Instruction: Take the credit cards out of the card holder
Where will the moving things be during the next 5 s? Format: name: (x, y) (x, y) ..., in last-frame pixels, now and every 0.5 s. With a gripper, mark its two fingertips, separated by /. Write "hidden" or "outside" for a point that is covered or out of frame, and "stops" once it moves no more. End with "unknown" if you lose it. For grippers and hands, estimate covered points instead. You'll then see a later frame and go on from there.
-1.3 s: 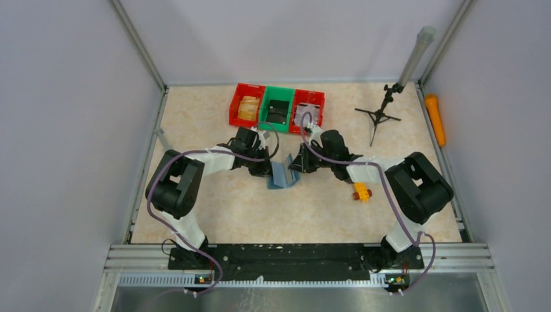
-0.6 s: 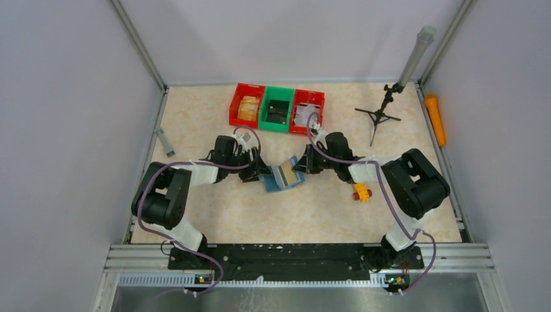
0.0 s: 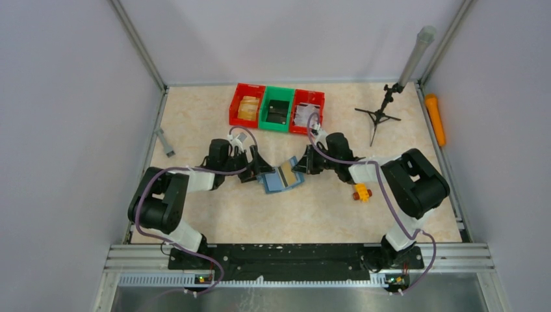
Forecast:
robot's left gripper: (263, 176)/(274, 170) (269, 177)/(275, 173) (273, 175)/(273, 175) (273, 171)/(273, 171) (259, 167)/(269, 167) (275, 171)/(282, 173) (280, 175)/(283, 175) (276, 178)/(278, 178) (282, 173)/(284, 173) (284, 171)/(284, 171) (282, 168)/(282, 168)

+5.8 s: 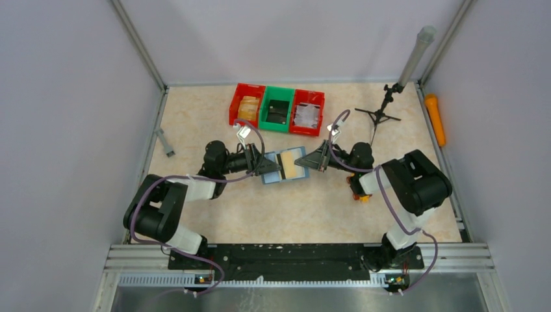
blue card holder: (285, 165) (285, 166) (292, 164) (297, 166) stops
gold card with black stripe: (289, 165) (290, 165) (285, 164) (257, 144) (242, 120) (247, 108) hidden hidden hidden hidden (249, 108)
robot's left gripper: (278, 166)/(281, 166) (282, 169)/(282, 169) (278, 166)/(278, 166) (257, 153)/(257, 153) (233, 122)/(233, 122) (234, 102)/(234, 102) (243, 96)/(243, 96) (245, 96)/(245, 96) (242, 101)/(244, 105) (241, 105)/(247, 114) (223, 105)/(247, 113)
robot's right gripper: (295, 161)/(296, 160) (295, 162)/(295, 162) (304, 160)/(304, 160) (309, 162)/(310, 162) stops

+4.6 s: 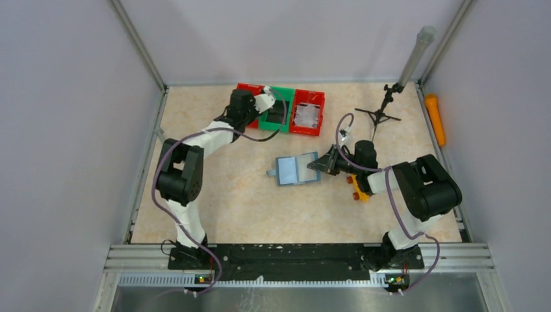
robot's left gripper: (239, 105)/(246, 114) (220, 118)/(245, 116) (263, 166)/(280, 163) (275, 171)/(286, 169) (280, 165)/(280, 165) (276, 162)/(276, 162) (278, 164)/(278, 164) (279, 166)/(279, 166) stops
robot's right gripper: (309, 165)/(309, 165) (309, 165)/(309, 165) (308, 161)/(308, 161) (305, 161)/(305, 161) (304, 162)/(306, 163) (304, 163)/(305, 163) (303, 166)/(303, 166) (301, 167)/(303, 167) (296, 169)/(300, 168) stops

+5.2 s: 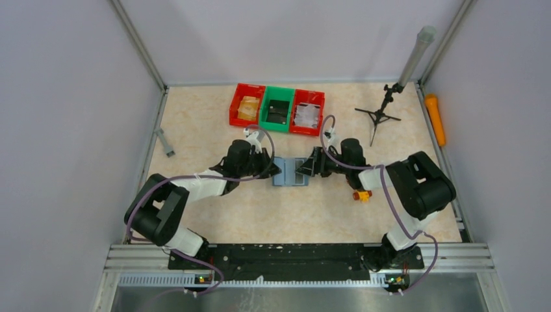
blue card holder: (290, 172) (290, 172) (290, 172) (290, 172) (291, 173) (289, 174) (284, 172) (282, 165) stops
robot's right gripper: (295, 171)/(305, 170) (297, 170)/(309, 169) (301, 167)/(311, 166) (300, 167)/(314, 166) (300, 169)/(307, 169) (297, 170)/(306, 170) (299, 166)/(310, 166) (299, 162)/(305, 161) (299, 160)/(301, 160) (297, 164)/(297, 164) (294, 168)/(294, 168)

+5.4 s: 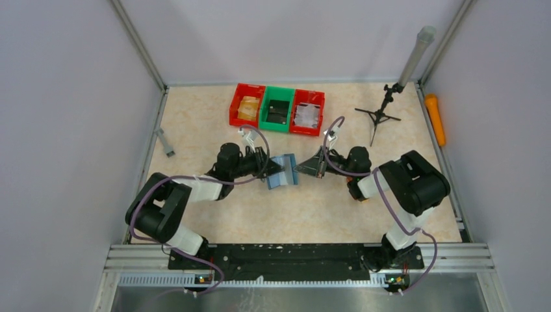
robot's left gripper: (283, 168)/(284, 168) (282, 165)/(283, 165) (279, 168)/(280, 168) (279, 165)/(281, 165) (256, 164)/(268, 162) (266, 168)/(279, 167) (278, 167)/(279, 167) (271, 165)/(274, 165) (256, 162)/(264, 160) (264, 165)/(278, 166) (253, 158)/(268, 159)

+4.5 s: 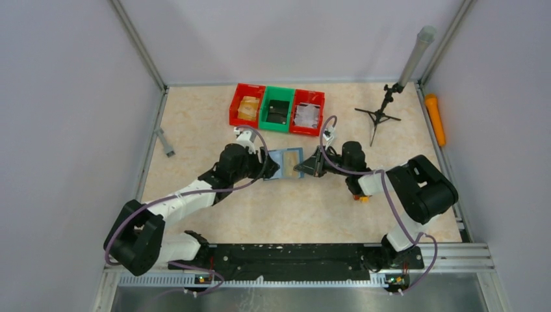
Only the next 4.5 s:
robot's left gripper: (265, 165)/(279, 166) (252, 158)/(267, 158) (273, 167)/(273, 167) (275, 168)/(275, 168) (280, 168)/(282, 168) (283, 170)/(285, 170) (283, 169)/(283, 169) (279, 168)/(279, 168) (263, 166)/(275, 164) (275, 169)/(279, 168)

